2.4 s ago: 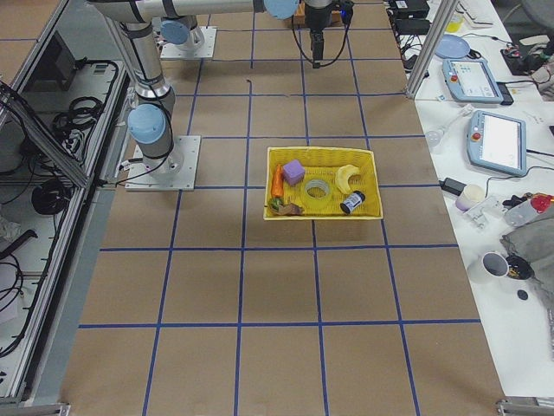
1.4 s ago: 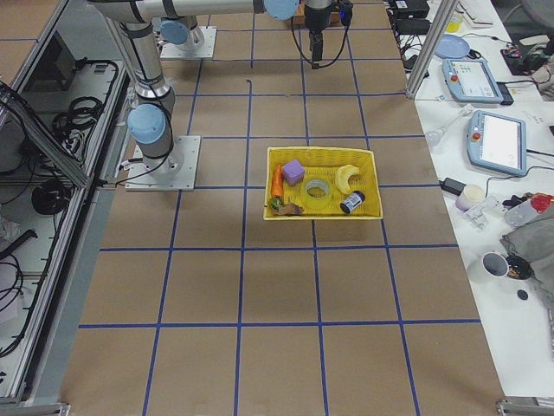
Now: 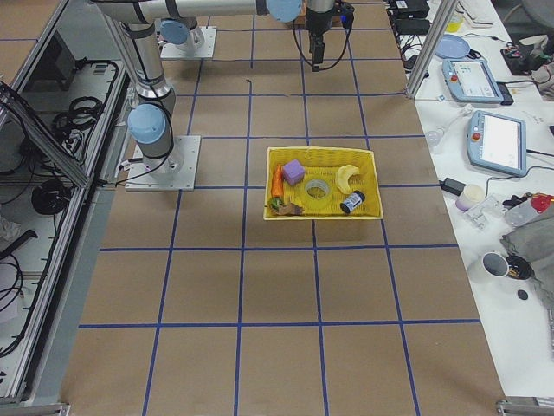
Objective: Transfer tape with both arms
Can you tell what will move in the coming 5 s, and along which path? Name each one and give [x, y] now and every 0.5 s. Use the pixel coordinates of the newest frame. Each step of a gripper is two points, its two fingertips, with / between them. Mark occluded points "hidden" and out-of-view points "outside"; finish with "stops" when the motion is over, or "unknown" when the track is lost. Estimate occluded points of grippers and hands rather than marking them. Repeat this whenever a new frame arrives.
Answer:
yellow tape roll: [317, 191] [317, 191] [317, 191] [317, 191] [317, 191] [317, 190] [319, 189] [322, 181] [327, 150] [333, 119] [336, 102]
robot's right gripper: [313, 53]/[315, 71] [312, 57]/[315, 74] [313, 83]/[322, 102] [315, 128]/[323, 150] [320, 167]/[335, 185] [319, 187]/[334, 203] [320, 196]/[326, 201] [331, 193]/[334, 197] [346, 158]/[350, 162] [342, 116]/[343, 119] [344, 102]/[345, 105]

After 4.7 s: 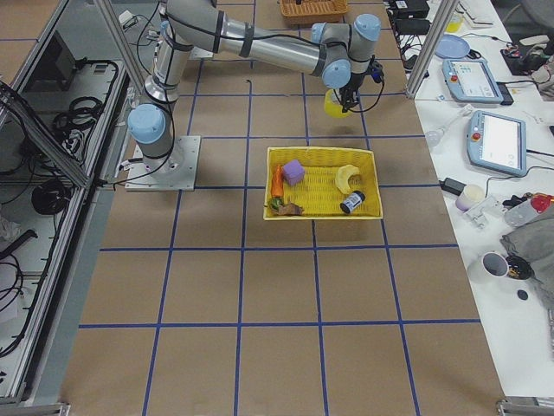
yellow tape roll: [336, 105] [337, 99] [337, 94] [338, 93] [338, 93] [338, 93] [338, 93] [338, 93] [338, 93] [338, 92] [339, 88]
robot's left gripper: outside/[300, 4] outside/[300, 4] outside/[300, 4] outside/[301, 4] [314, 3]/[315, 11] [325, 31]/[323, 38] [332, 52]/[330, 61] [344, 62]/[342, 71] [345, 74]/[344, 83] [342, 80]/[342, 88] [342, 76]/[341, 78]
robot's right gripper: [343, 107]/[344, 111] [342, 98]/[343, 102] [340, 96]/[340, 100] [338, 78]/[340, 91] [329, 62]/[331, 77] [306, 60]/[308, 76] [300, 57]/[302, 74] stops

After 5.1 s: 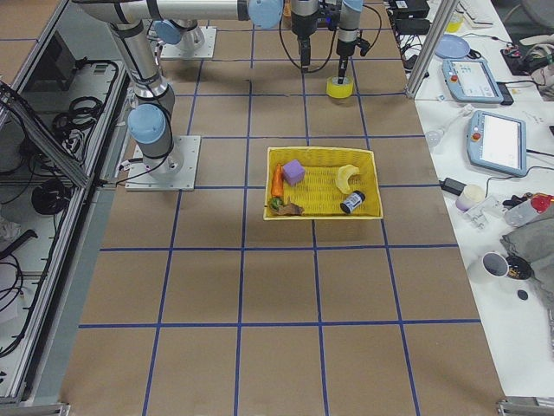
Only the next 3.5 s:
yellow tape roll: [339, 87] [341, 36] [337, 14] hidden hidden hidden hidden hidden
robot's left gripper: [342, 68]/[342, 70] [342, 30]/[342, 32] [332, 1]/[332, 3] outside outside outside outside outside

